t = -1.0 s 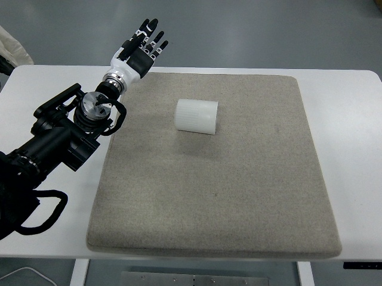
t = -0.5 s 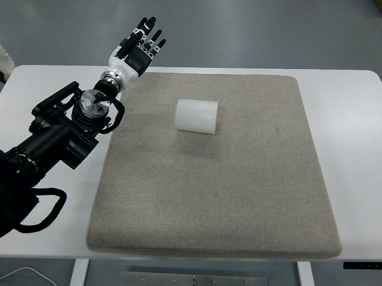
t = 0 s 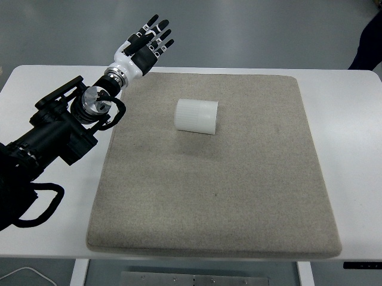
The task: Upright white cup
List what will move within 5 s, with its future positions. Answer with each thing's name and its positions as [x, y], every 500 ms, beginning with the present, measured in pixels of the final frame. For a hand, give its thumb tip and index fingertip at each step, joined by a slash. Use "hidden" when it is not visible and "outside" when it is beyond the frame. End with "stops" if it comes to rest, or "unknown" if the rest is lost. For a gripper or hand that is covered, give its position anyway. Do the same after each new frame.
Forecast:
white cup: [196, 116] [196, 116] [196, 116] [196, 116] [196, 116] [196, 116] [196, 117] [196, 117] [196, 115] [206, 94] [206, 73]
black and white robot hand: [152, 35]/[157, 16] [199, 34]/[189, 7] [212, 60]/[219, 19] [203, 101]/[225, 62] [204, 119]/[231, 83] [202, 129]/[230, 95] [199, 135]/[227, 104] [196, 136]/[224, 105] [199, 131]/[224, 104] [212, 112]/[233, 80] [212, 84]/[226, 50]

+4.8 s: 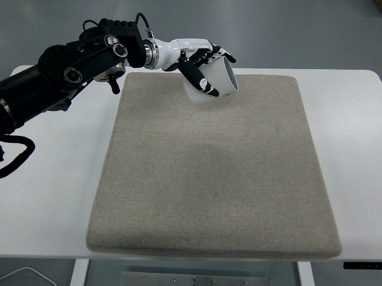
white cup: [211, 81] [199, 63] [174, 52] [156, 58] [156, 69] [167, 90] [171, 101] [173, 106] [171, 105] [167, 110] [167, 110]
black and white robot hand: [218, 95]/[235, 61] [203, 71]/[214, 35] [176, 58]/[180, 18] [156, 66]/[158, 23] [158, 78]/[158, 37] [169, 98]/[170, 60] [174, 109]/[174, 72] [177, 114]/[176, 77] [178, 110]/[175, 70] [177, 103]/[173, 57] [144, 44]/[123, 10]

